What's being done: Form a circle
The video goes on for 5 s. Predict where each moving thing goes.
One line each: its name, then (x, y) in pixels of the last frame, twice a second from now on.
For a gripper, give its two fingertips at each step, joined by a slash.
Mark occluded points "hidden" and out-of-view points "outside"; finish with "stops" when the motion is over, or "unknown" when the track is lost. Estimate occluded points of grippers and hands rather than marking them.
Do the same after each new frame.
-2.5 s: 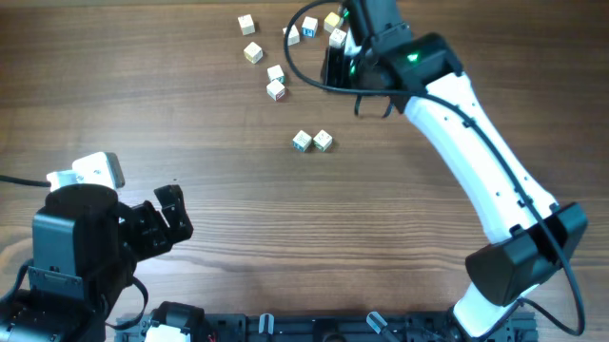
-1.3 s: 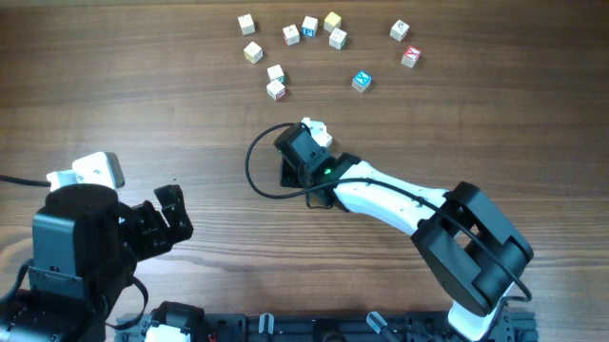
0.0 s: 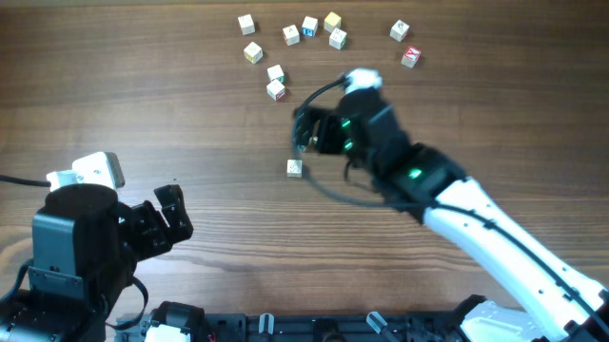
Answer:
blue X block: hidden (362, 82) hidden hidden hidden hidden hidden hidden (308, 175) stops
robot's right gripper: (298, 112)/(344, 116) (354, 65)/(390, 81) (351, 71)/(370, 80) (360, 84)/(373, 87) (394, 101)/(411, 105) (357, 157)/(372, 159) (314, 168)/(326, 171) (306, 163)/(329, 168) (301, 140)/(343, 142) (281, 57)/(326, 52) (266, 82)/(300, 76)

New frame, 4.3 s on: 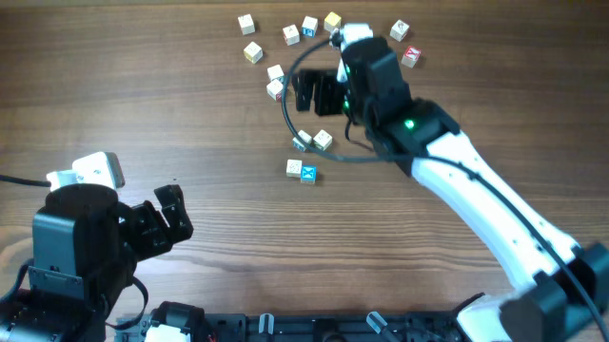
white block with green side: (276, 74) hidden hidden hidden hidden (355, 129) (336, 158) (330, 164) stops
robot's right gripper: (295, 77)/(342, 74) (264, 60)/(303, 54) (258, 77)/(288, 70) (268, 72)/(279, 69) (311, 52)/(324, 48) (353, 105)/(367, 104) (329, 162)/(339, 164) (322, 154)/(340, 160) (318, 150)/(343, 159) (356, 155)/(356, 156) (352, 165)/(352, 166)

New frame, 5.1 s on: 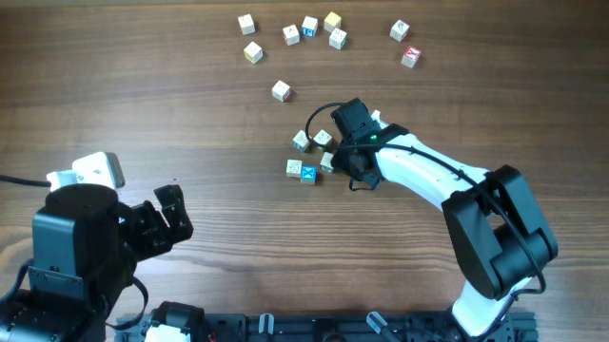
robot's right gripper: (351, 166)/(351, 166) (338, 162)/(339, 162) (337, 169)/(338, 170) (337, 171)/(337, 172) (336, 169)/(336, 169) (334, 171)/(334, 171) (334, 172)/(334, 172) (336, 170)/(336, 170) (337, 162)/(337, 162) (346, 166)/(346, 166) (351, 119)/(351, 119)

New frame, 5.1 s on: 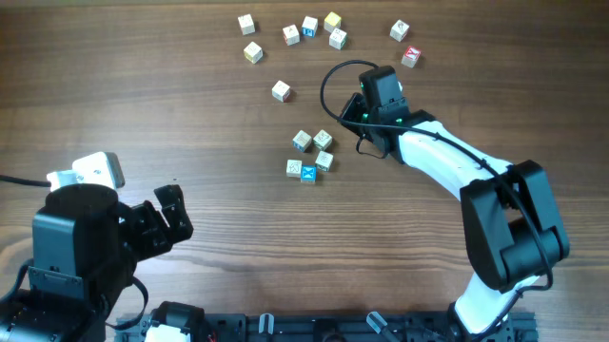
robot's right gripper: (349, 114)/(349, 114) (340, 121)/(340, 121) (331, 129)/(331, 129) (330, 129)/(330, 129) (346, 132)/(346, 133) (341, 168)/(342, 168) (333, 181)/(333, 181) (326, 181)/(326, 181) (325, 178)/(325, 179) (329, 187)/(329, 187) (325, 188)/(325, 189)

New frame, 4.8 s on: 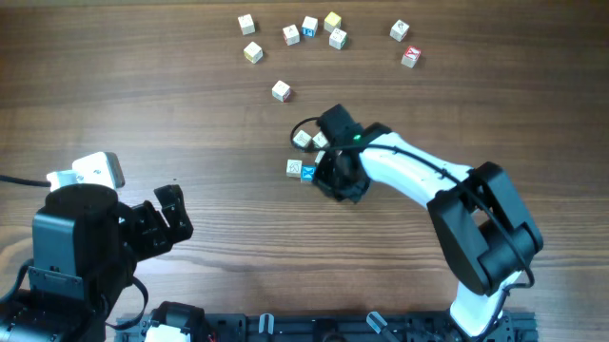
white letter block: (294, 168) (285, 167) (276, 167) (271, 166) stops
blue X block: (308, 175) (300, 173) (291, 170) (286, 169) hidden hidden hidden hidden (290, 163) hidden hidden
robot's right gripper: (327, 192)/(327, 192) (316, 174)/(316, 174) (298, 161)/(298, 161) (281, 157)/(282, 157) (272, 172)/(274, 172) (283, 169)/(284, 169) (289, 170)/(289, 170) (277, 146)/(280, 146) (280, 138)/(282, 138) (282, 156)/(283, 156) (290, 165)/(291, 165)

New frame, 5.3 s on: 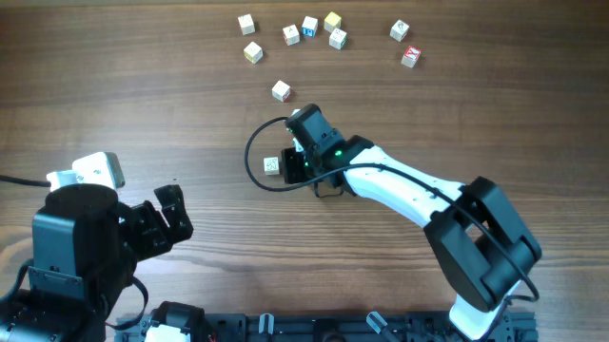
robot's right gripper: (288, 166)/(289, 166) (305, 179)/(305, 179) (310, 180)/(310, 180) (306, 184)/(307, 184) (307, 175)/(307, 175) (308, 172)/(308, 172) (285, 153)/(287, 153) (284, 154)/(285, 154) (284, 165)/(284, 165) (284, 168)/(284, 168) (288, 178)/(289, 178)

